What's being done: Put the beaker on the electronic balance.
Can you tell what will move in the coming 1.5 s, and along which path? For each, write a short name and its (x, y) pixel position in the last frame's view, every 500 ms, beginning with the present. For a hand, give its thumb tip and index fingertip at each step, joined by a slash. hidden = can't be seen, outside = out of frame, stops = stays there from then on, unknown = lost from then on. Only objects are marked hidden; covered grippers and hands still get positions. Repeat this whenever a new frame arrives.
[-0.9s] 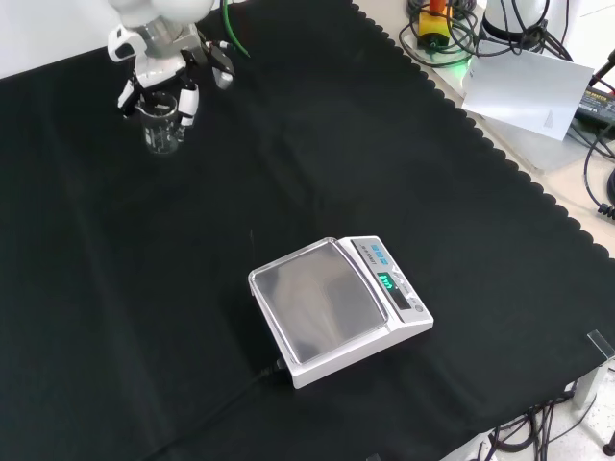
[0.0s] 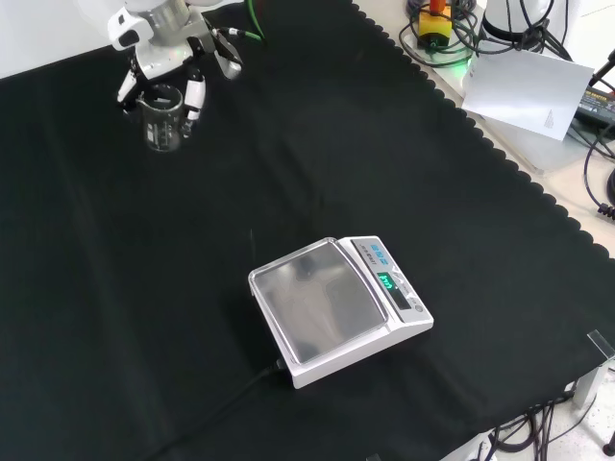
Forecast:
clear glass beaker: (162, 119) (206, 179) (292, 234) (310, 250)
white robot hand: (185, 133)/(128, 109) (237, 188)/(171, 179) (328, 234)/(263, 247) (341, 247)/(286, 266)

